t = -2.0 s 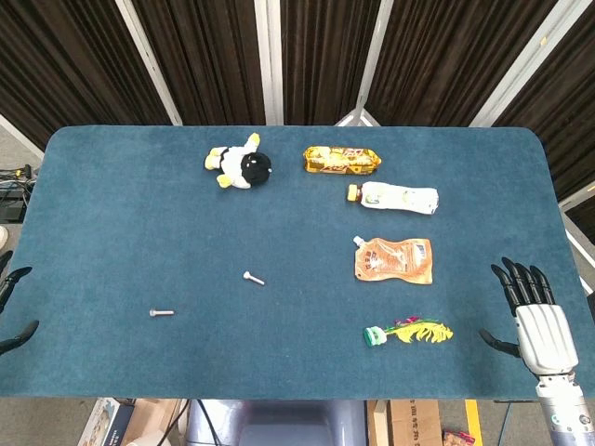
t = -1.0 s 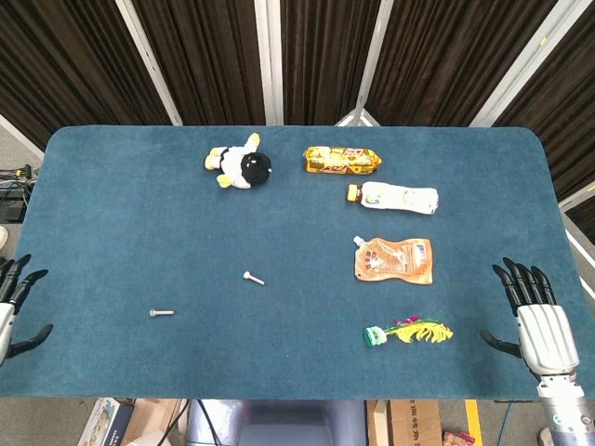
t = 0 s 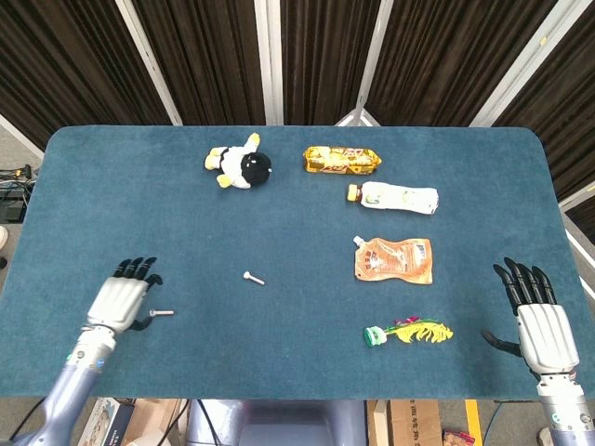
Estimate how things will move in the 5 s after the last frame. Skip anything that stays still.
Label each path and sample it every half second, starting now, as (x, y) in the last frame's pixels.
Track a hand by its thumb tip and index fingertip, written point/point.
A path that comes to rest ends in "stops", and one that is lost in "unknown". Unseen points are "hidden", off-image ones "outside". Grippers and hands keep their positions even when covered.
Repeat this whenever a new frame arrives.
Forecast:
silver bolt: (162, 313) (162, 313) (162, 313) (162, 313) (162, 313) (162, 313) (162, 309) (166, 301) (173, 300) (172, 302) (169, 305)
left robot hand: (152, 317)/(162, 283) (169, 319)/(176, 295) (172, 318)/(176, 303) (171, 316)/(174, 306) (172, 315)/(173, 309) (172, 316)/(174, 309) (170, 311)/(171, 305) (170, 304)/(170, 297) (176, 303)/(176, 296) (173, 305)/(173, 299) (169, 308)/(170, 299)

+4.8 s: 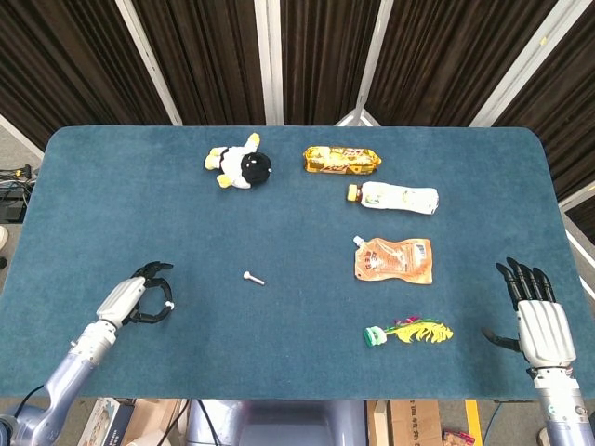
left robot hand: (170, 308)/(170, 301) (167, 308)/(170, 296) (168, 304)/(174, 287) (179, 282)/(188, 265) (222, 262)/(233, 247) (241, 273)/(252, 260) (249, 283)/(261, 271) (253, 289)/(265, 277) (254, 288)/(264, 277) (255, 289)/(263, 281) (257, 289)/(263, 283)
right robot hand: (482, 329)/(496, 264) (483, 330)/(498, 264) (483, 330)/(499, 264) (485, 330)/(501, 265) (486, 330)/(503, 266) (487, 330)/(503, 266) (490, 329)/(507, 265) stops

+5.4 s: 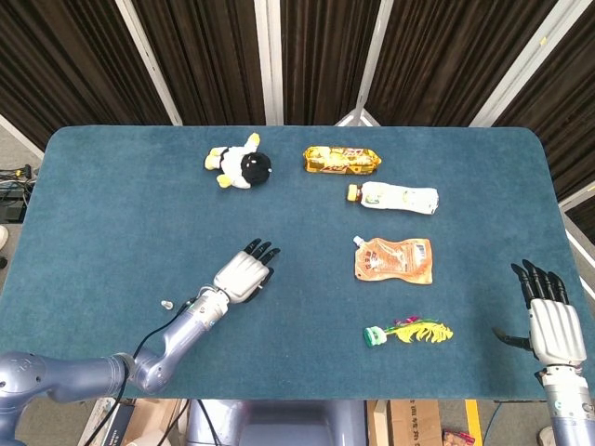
silver bolt: (254, 282) (255, 282) (257, 277) (262, 276) (269, 287) (271, 293) (266, 297) (259, 300) (261, 305) stops
left robot hand: (258, 288)/(263, 283) (259, 288)/(264, 283) (262, 284)/(266, 278) (266, 282)/(270, 276) (271, 289)/(275, 283) (272, 295)/(275, 289) (268, 300)/(271, 294) (262, 303)/(264, 296) (259, 305)/(262, 298) (258, 307)/(264, 295) (250, 286)/(262, 268)

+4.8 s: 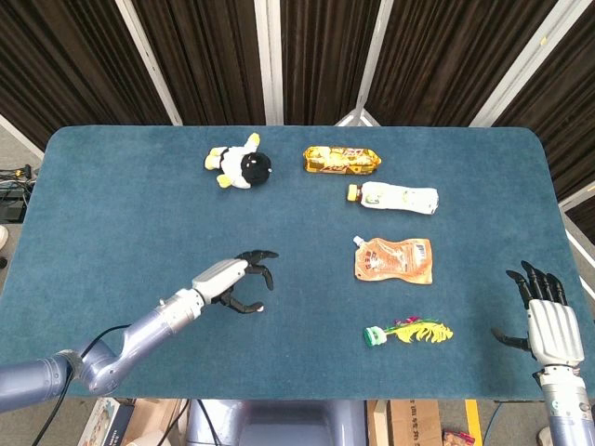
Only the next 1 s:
left robot hand: (261, 304)/(271, 289) (232, 260)/(247, 236) (68, 300)/(72, 255)

